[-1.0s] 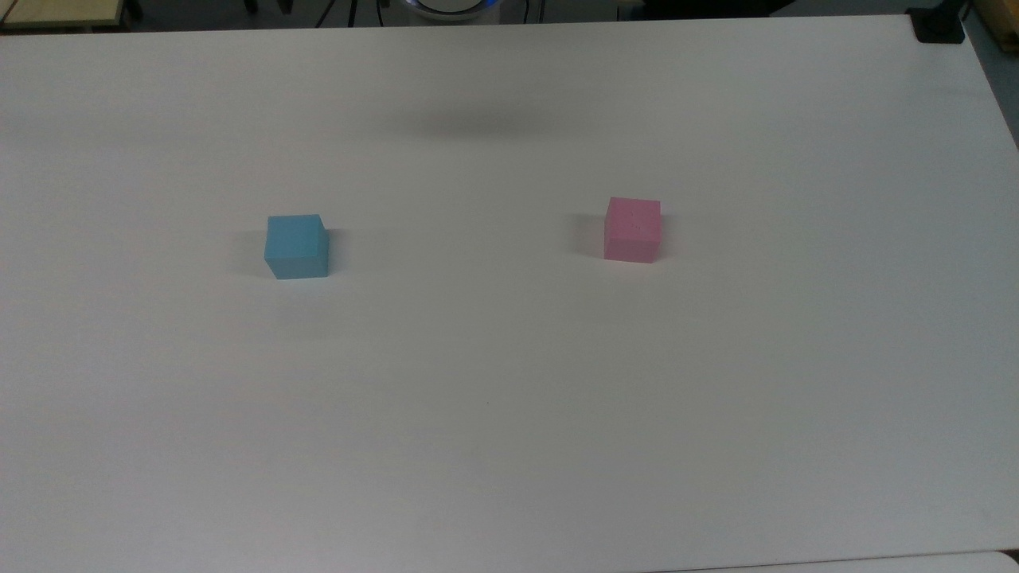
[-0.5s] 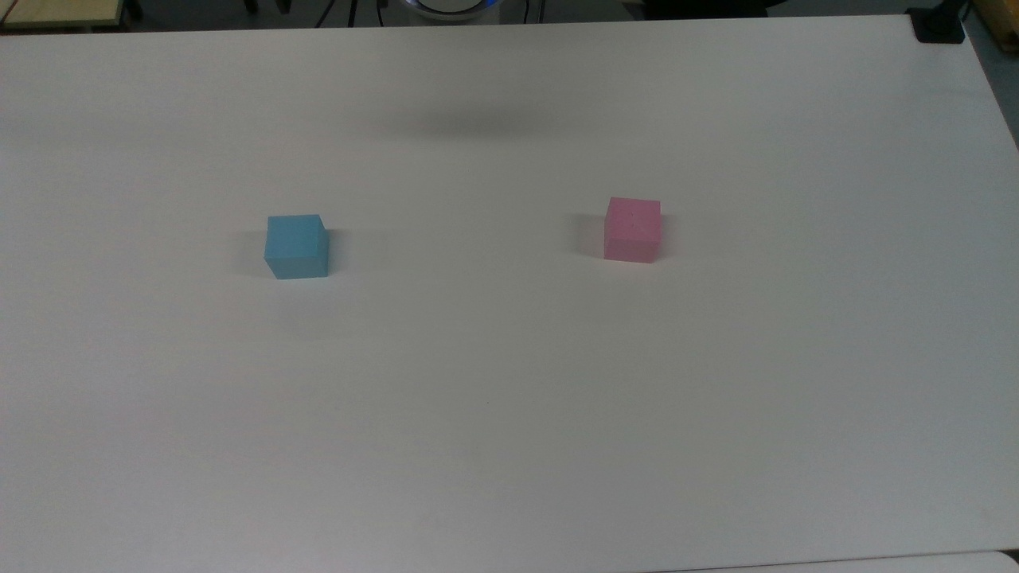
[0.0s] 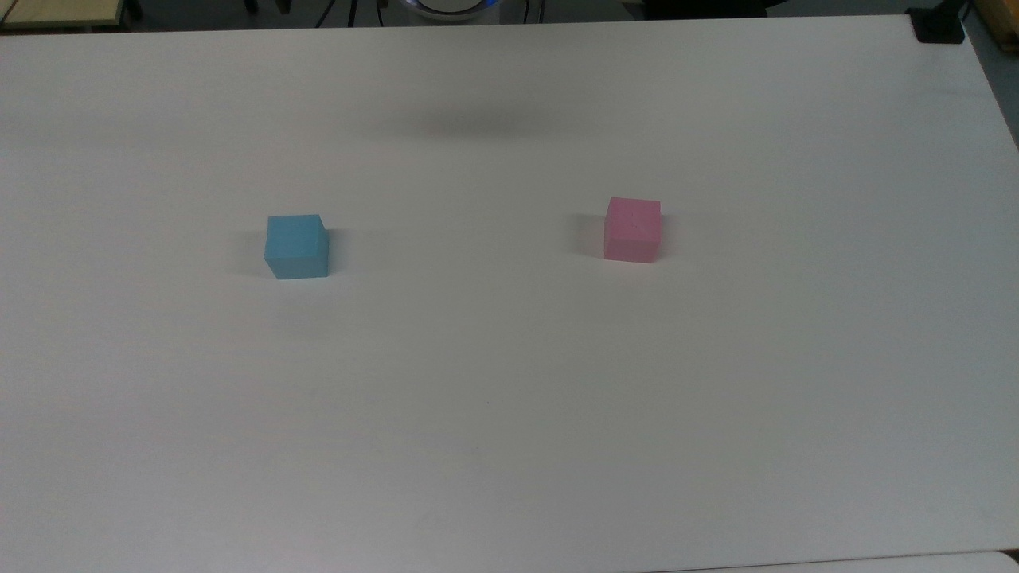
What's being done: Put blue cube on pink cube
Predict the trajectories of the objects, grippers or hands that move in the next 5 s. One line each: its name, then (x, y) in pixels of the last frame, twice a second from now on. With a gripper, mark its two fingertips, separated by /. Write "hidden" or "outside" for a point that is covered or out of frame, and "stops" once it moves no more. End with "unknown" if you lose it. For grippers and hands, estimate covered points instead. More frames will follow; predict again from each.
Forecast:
black two-finger gripper: outside outside outside outside outside outside (250, 53)/(349, 53) (237, 142)/(328, 141) (239, 194)/(325, 193) (247, 220)/(328, 218) (255, 237)/(333, 234)

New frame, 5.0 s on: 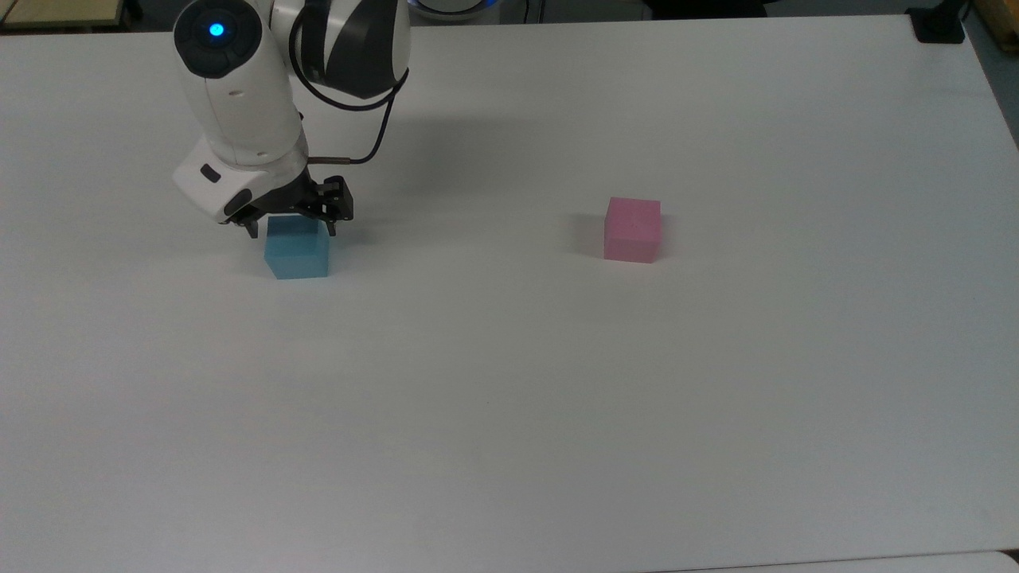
blue cube: (296, 247) (295, 248) (288, 210) (291, 125) (409, 117) (519, 134) (593, 183) (622, 201) (644, 203) (653, 204) (653, 204)
black two-finger gripper: (255, 237)/(333, 234) (265, 240)/(321, 241) (258, 202)/(314, 207) (258, 112)/(320, 118) (379, 104)/(438, 112) (492, 120)/(548, 129) (567, 172)/(620, 180) (596, 190)/(650, 197) (616, 193)/(672, 199) (612, 189)/(689, 197) (580, 171)/(662, 181)

